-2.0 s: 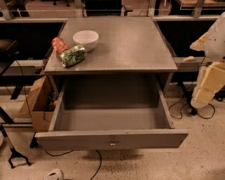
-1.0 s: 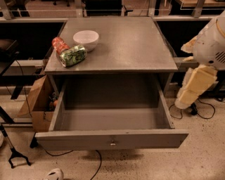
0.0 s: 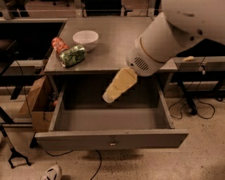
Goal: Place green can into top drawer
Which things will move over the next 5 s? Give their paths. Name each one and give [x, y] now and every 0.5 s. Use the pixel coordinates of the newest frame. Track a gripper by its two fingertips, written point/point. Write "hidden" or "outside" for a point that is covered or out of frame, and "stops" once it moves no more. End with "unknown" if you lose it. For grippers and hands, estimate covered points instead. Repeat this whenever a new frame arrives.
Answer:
robot gripper with yellow fingers: [107, 99]/[132, 53] [106, 100]/[132, 53] [96, 88]/[121, 48] [83, 76]/[107, 43] [74, 71]/[99, 42] [68, 68]/[93, 42] [66, 67]/[93, 42] [54, 63]/[80, 42] [49, 60]/[74, 41] [58, 59]/[81, 45] [53, 62]/[76, 49]

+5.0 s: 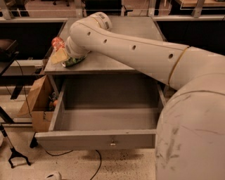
green can: [73, 56] [72, 56] [71, 56] [73, 55] [78, 56] [84, 57] [91, 58] [105, 71] [117, 85] [121, 97] [122, 104]
robot gripper with yellow fingers: [53, 62]/[76, 49] [55, 61]/[76, 51] [56, 60]/[76, 52] [59, 59]/[78, 54] [64, 60]/[82, 56] [70, 61]/[88, 57] [75, 62]/[94, 58] [92, 74]/[109, 71] [105, 90]/[121, 86] [110, 100]/[125, 97] [111, 107]/[125, 104]

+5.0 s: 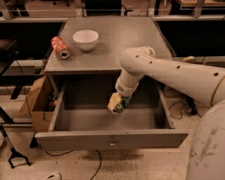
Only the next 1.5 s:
green can: [122, 104] [122, 105] [122, 110] [122, 115]
robot gripper with yellow fingers: [111, 107]/[125, 104] [111, 108]/[126, 106] [109, 110]/[129, 100] [108, 111]/[133, 94]

